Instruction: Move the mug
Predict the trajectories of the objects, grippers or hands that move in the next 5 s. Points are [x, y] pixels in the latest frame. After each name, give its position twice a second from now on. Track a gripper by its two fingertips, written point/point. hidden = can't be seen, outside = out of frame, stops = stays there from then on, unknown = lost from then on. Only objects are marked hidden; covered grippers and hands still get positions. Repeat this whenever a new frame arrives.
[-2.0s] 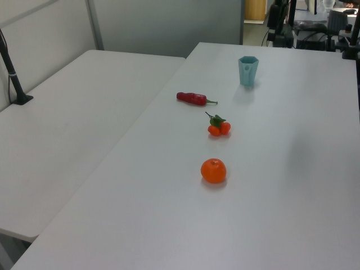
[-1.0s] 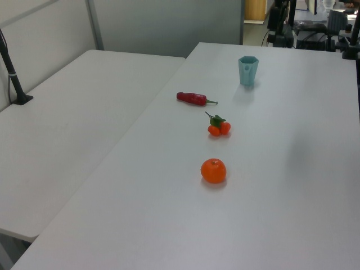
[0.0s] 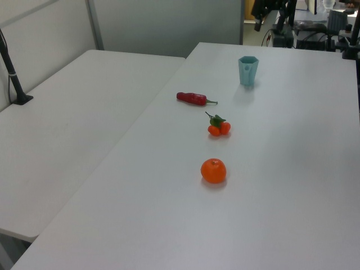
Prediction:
teal hexagonal mug: [248, 71] [248, 71] [248, 71] [248, 71] [248, 71] [248, 71] [249, 71] [250, 69] [250, 68] [249, 67] [249, 62]
gripper: [278, 29]/[257, 31] [266, 31]/[243, 27] [261, 46]/[239, 42] [259, 59]/[238, 57] [258, 68]/[240, 66] [256, 74]/[240, 73] [257, 79]/[243, 78] [255, 79]/[244, 79] [253, 81]/[247, 81] [253, 80]/[248, 80] [252, 77]/[247, 78]

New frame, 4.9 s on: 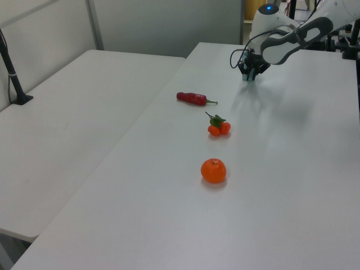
teal hexagonal mug: [250, 65] [247, 52] [244, 36] [252, 41] [269, 60] [280, 83] [280, 98] [277, 105] [274, 110] [275, 111] [276, 113]
gripper: [253, 79]/[248, 79] [250, 68]/[245, 68] [247, 48]/[242, 48] [259, 51]/[253, 53] [288, 66]/[285, 70] [300, 88]/[300, 92] [300, 103]/[300, 107] [296, 111]/[296, 114] [292, 116]/[292, 120] [292, 116]/[292, 120] [293, 116]/[294, 124]

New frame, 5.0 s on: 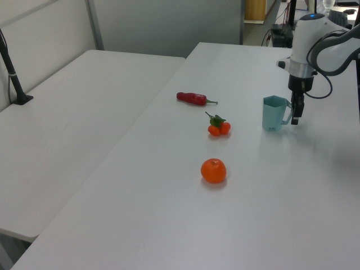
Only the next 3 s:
gripper: [293, 116]/[294, 124] [295, 99]/[296, 111] [290, 63]/[287, 74] [289, 39]/[280, 49] [283, 35]/[273, 44] [273, 34]/[266, 43] [270, 31]/[264, 40]

